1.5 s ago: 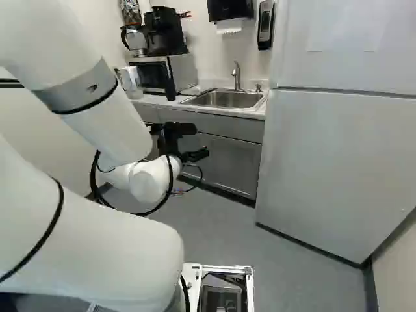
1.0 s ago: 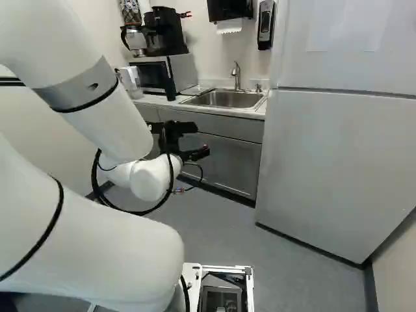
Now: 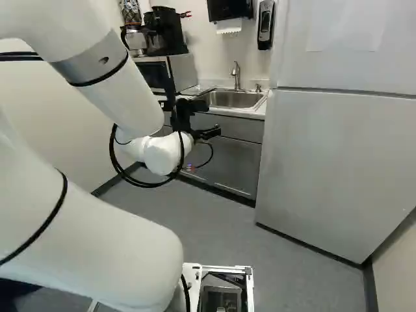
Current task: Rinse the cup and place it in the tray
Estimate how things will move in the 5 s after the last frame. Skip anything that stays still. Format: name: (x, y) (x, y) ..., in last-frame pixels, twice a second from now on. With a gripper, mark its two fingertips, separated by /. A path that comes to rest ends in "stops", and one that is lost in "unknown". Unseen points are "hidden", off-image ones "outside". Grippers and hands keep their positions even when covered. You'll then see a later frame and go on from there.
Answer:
black robot gripper: (187, 124)/(218, 127) (189, 118)/(219, 121) (191, 112)/(221, 114) (193, 106)/(222, 109) (193, 102)/(222, 104) (193, 96)/(222, 98) (193, 91)/(222, 93) (193, 85)/(222, 87) (193, 79)/(221, 81) (193, 73)/(221, 75) (192, 69)/(221, 71)

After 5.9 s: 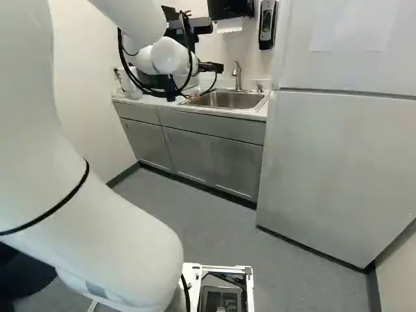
metal faucet handle: (238, 66) (244, 67) (250, 68) (255, 69) (254, 70) (257, 71) stops
black robot gripper: (192, 66)/(221, 68) (192, 66)/(221, 68) (192, 66)/(221, 68) (192, 66)/(221, 68) (192, 66)/(221, 68) (192, 66)/(221, 68) (192, 66)/(221, 68) (192, 66)/(221, 68) (193, 66)/(222, 68) (199, 66)/(228, 68) (208, 65)/(236, 67)

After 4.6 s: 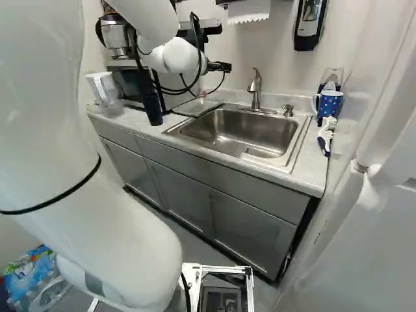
black robot gripper: (201, 66)/(229, 68) (209, 65)/(238, 67) (218, 65)/(246, 67) (223, 65)/(251, 67) (227, 66)/(253, 68) (230, 68)/(255, 70) (232, 68)/(256, 70) (232, 67)/(257, 69) (233, 65)/(258, 66) (234, 61)/(259, 62) (234, 60)/(258, 61)

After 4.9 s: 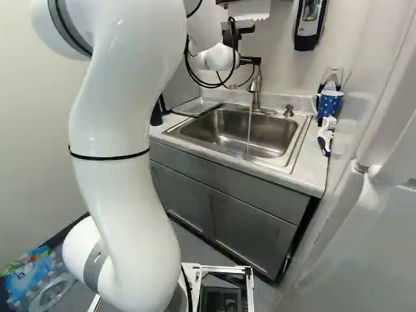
black robot gripper: (235, 60)/(259, 61) (229, 60)/(254, 61) (222, 61)/(249, 62) (214, 65)/(243, 67) (206, 70)/(237, 74) (203, 77)/(235, 80) (201, 83)/(234, 87) (199, 91)/(233, 95) (197, 100)/(232, 104) (198, 109)/(235, 113) (202, 114)/(239, 118)

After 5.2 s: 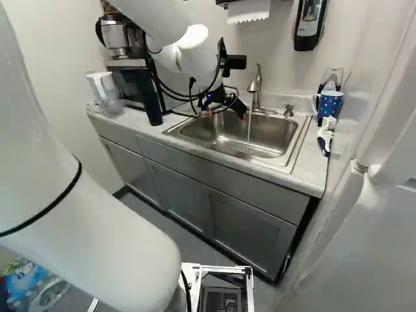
black robot gripper: (205, 114)/(242, 118) (211, 114)/(248, 118) (216, 115)/(255, 120) (219, 115)/(257, 120) (211, 114)/(249, 119) (200, 114)/(238, 118) (189, 114)/(226, 118) (179, 114)/(215, 118) (169, 114)/(204, 118) (159, 114)/(193, 118) (150, 113)/(182, 117)

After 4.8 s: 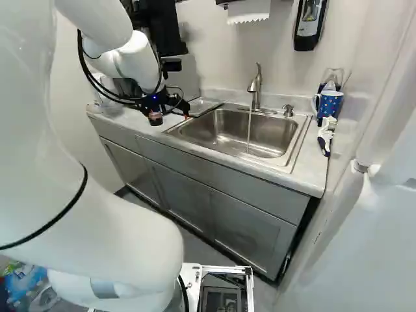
black robot gripper: (153, 114)/(187, 118) (144, 113)/(176, 116) (139, 112)/(170, 115) (139, 111)/(170, 114) (139, 110)/(170, 112) (140, 107)/(170, 109) (141, 103)/(170, 106) (141, 101)/(169, 103) (140, 99)/(168, 101) (141, 94)/(165, 95) (142, 94)/(162, 94)

